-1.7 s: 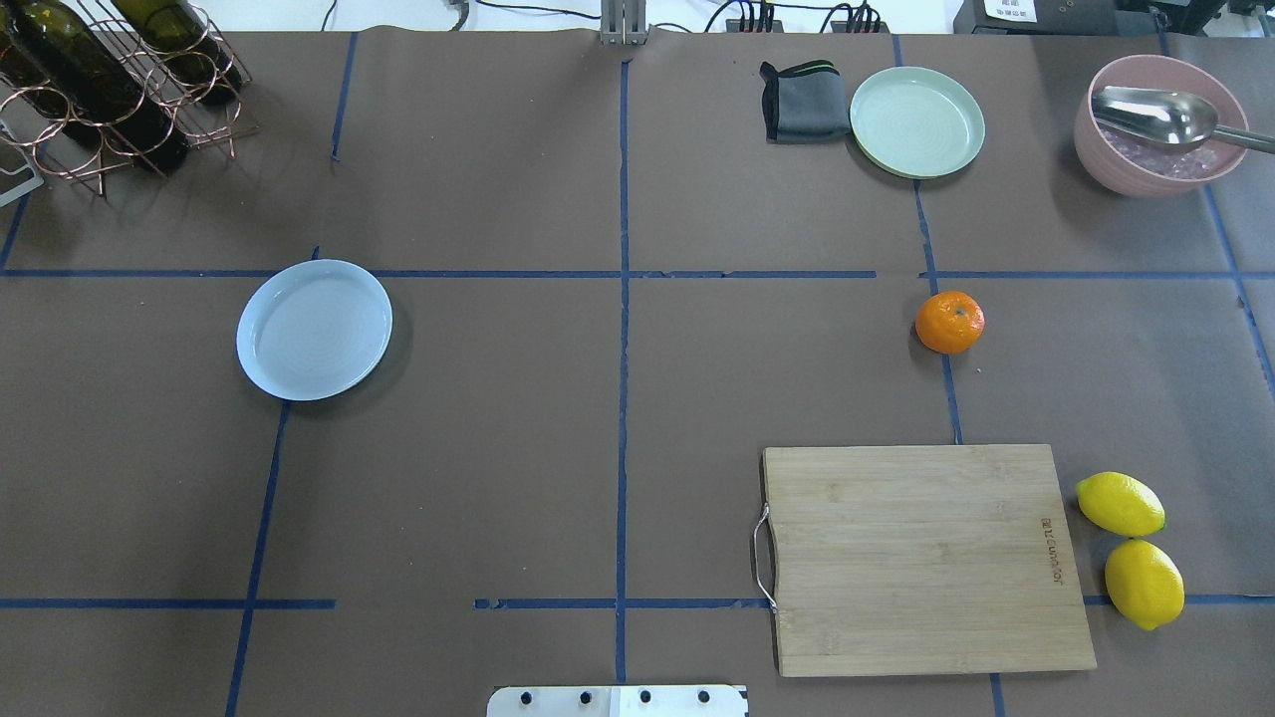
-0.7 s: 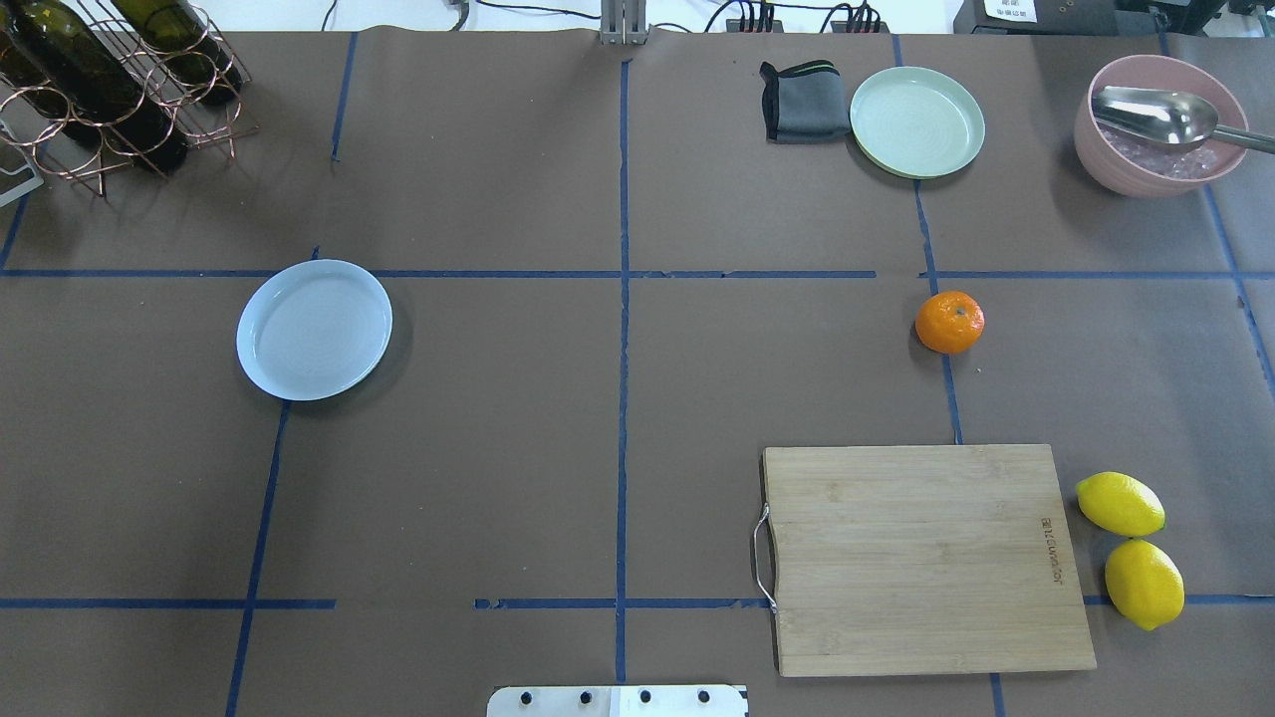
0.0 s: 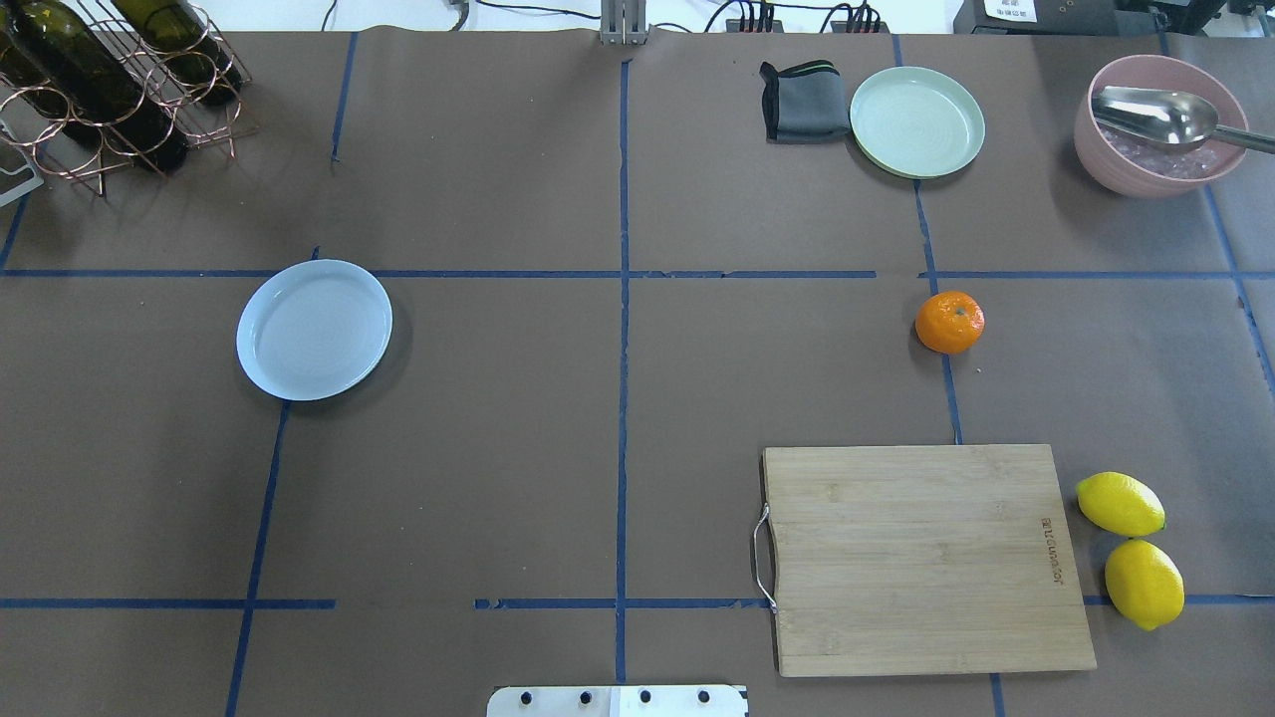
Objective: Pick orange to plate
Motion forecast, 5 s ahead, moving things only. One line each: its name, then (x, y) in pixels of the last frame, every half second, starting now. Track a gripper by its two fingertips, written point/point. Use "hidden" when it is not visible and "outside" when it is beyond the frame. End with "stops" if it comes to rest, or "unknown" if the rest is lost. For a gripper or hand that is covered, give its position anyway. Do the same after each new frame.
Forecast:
light blue plate: (315, 331) (315, 331) (315, 331) (315, 331) (316, 331) (332, 331) (386, 319) (533, 316) (622, 341) stops
robot's left gripper: outside outside/(35, 257) (150, 318)/(208, 324) (220, 345)/(249, 344) (248, 337)/(266, 336) (267, 332)/(272, 332) (370, 288)/(374, 288) (525, 324)/(527, 323) (550, 351)/(554, 350) (487, 326)/(538, 325) (261, 235)/(336, 262)
robot's right gripper: outside outside outside outside outside outside outside outside outside outside (1224, 251)/outside

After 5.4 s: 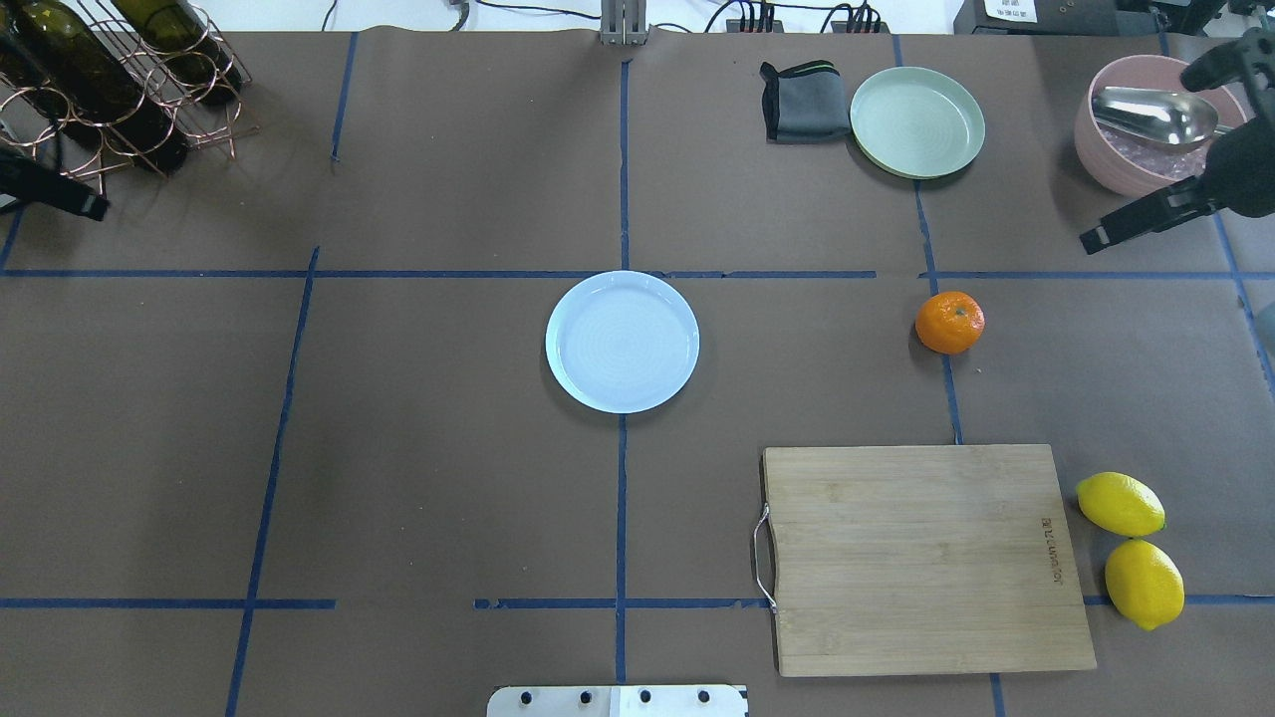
orange: (950, 323) (950, 323) (950, 323) (950, 323) (950, 323) (950, 323) (950, 323) (866, 319) (731, 312) (626, 321) (620, 335)
robot's left gripper: (26, 184)/(101, 214) outside outside outside outside stops
robot's right gripper: (1087, 244)/(1148, 222) (965, 247)/(1035, 226) (914, 276)/(987, 256) (908, 295)/(979, 275) (910, 304)/(975, 286) (910, 319)/(975, 300) (914, 330)/(968, 313) (825, 320)/(878, 307) (660, 309)/(718, 304) (595, 321)/(652, 318) (593, 335)/(650, 331)

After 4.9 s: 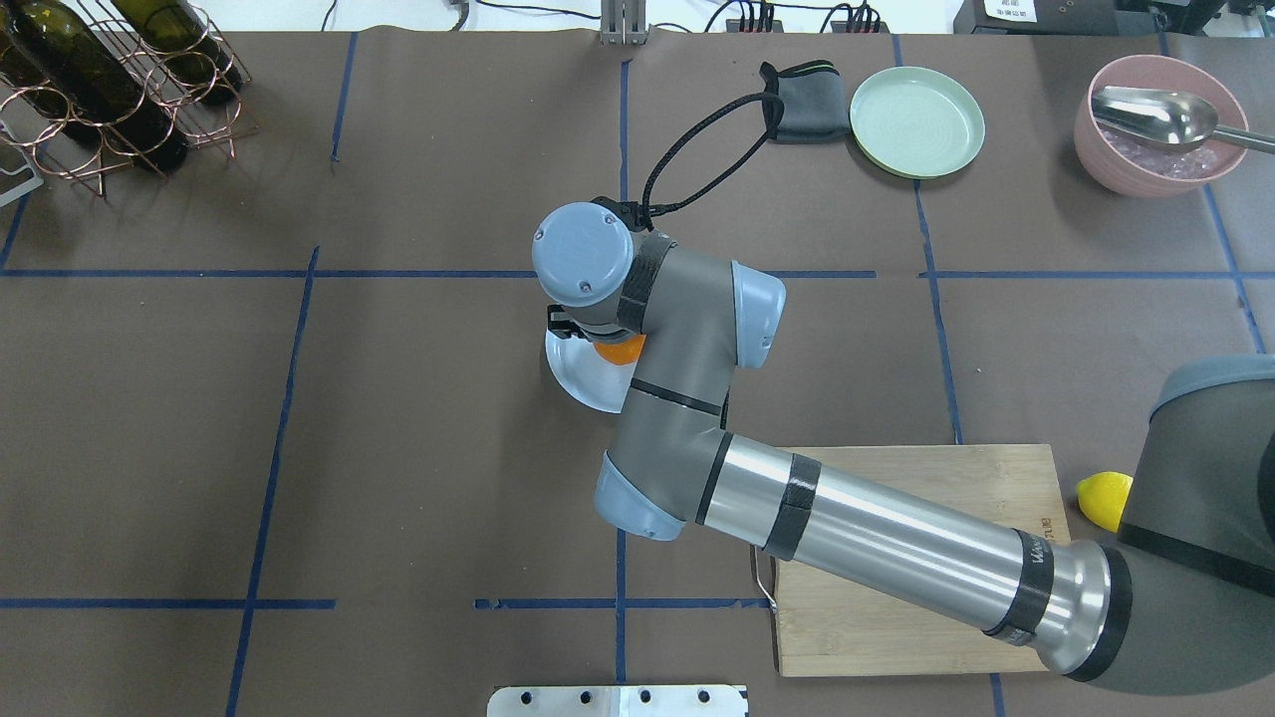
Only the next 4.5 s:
robot's right gripper: (594, 333)/(650, 330) (590, 340)/(652, 337) (596, 284)/(670, 282) (780, 175)/(859, 160) (1117, 139)/(1194, 102) outside outside outside stops

